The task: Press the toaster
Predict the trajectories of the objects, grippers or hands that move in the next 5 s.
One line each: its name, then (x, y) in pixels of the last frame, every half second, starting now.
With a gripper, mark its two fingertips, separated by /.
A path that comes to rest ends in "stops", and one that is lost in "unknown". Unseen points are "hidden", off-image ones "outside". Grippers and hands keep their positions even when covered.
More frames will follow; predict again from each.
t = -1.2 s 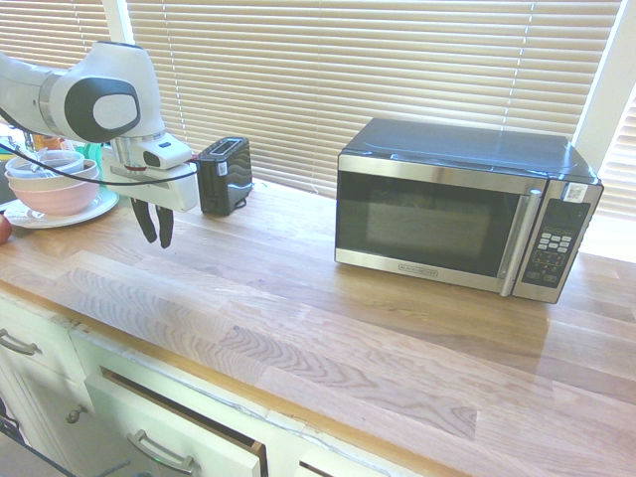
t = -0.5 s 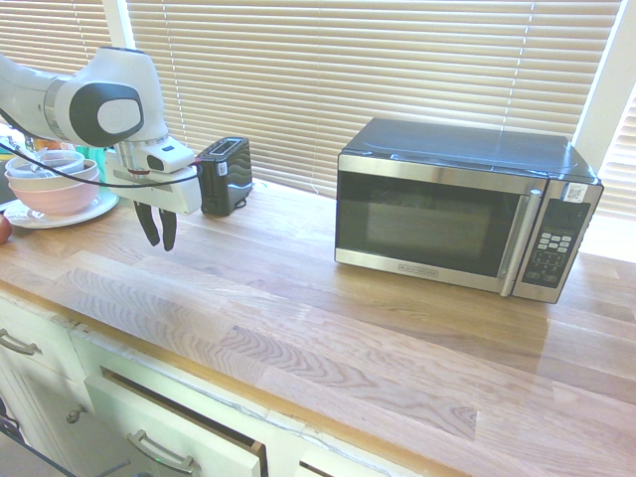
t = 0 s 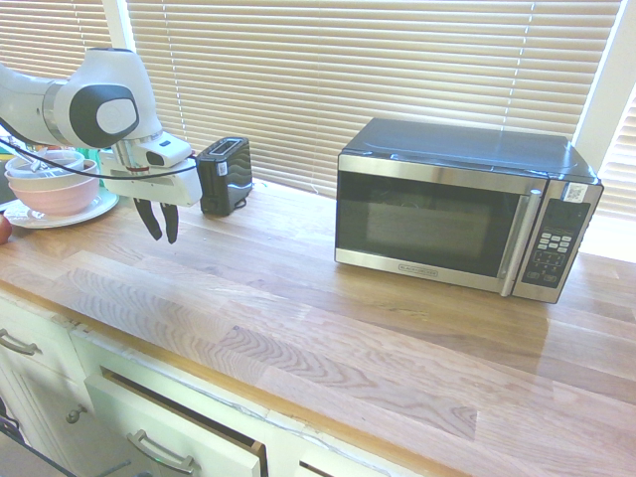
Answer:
gripper: (173, 236)/(160, 234) (185, 207)/(172, 206) (188, 181)/(174, 181) (204, 158)/(192, 159) (213, 157)/(200, 158) (210, 157)/(197, 159) (207, 159)/(200, 160) (202, 152)/(202, 152) (203, 154)/(203, 154) (209, 157)/(209, 157) (209, 167)/(209, 167)

